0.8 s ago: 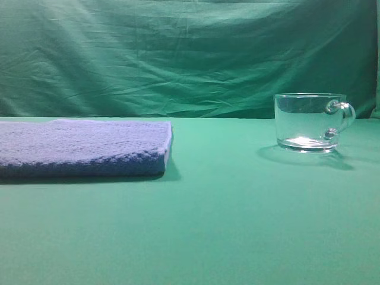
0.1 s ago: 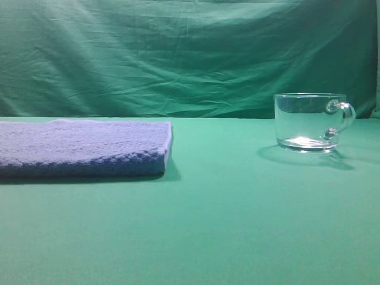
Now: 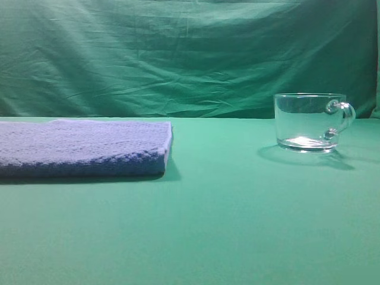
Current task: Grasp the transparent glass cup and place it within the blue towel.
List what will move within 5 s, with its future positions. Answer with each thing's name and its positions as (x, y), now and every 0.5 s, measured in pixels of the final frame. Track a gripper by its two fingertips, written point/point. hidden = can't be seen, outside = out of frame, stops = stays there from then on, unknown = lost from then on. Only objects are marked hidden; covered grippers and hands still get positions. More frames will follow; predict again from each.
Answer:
transparent glass cup: (312, 122) (312, 122) (312, 122) (312, 122) (312, 122) (312, 122) (307, 120) (235, 64) (108, 63) (73, 85) (70, 104)
black robot gripper: outside outside outside outside outside (326, 127)/(376, 126) (328, 132)/(351, 132) (255, 76)/(268, 76) (129, 78)/(141, 78) (97, 59)/(109, 61) (99, 25)/(110, 27)

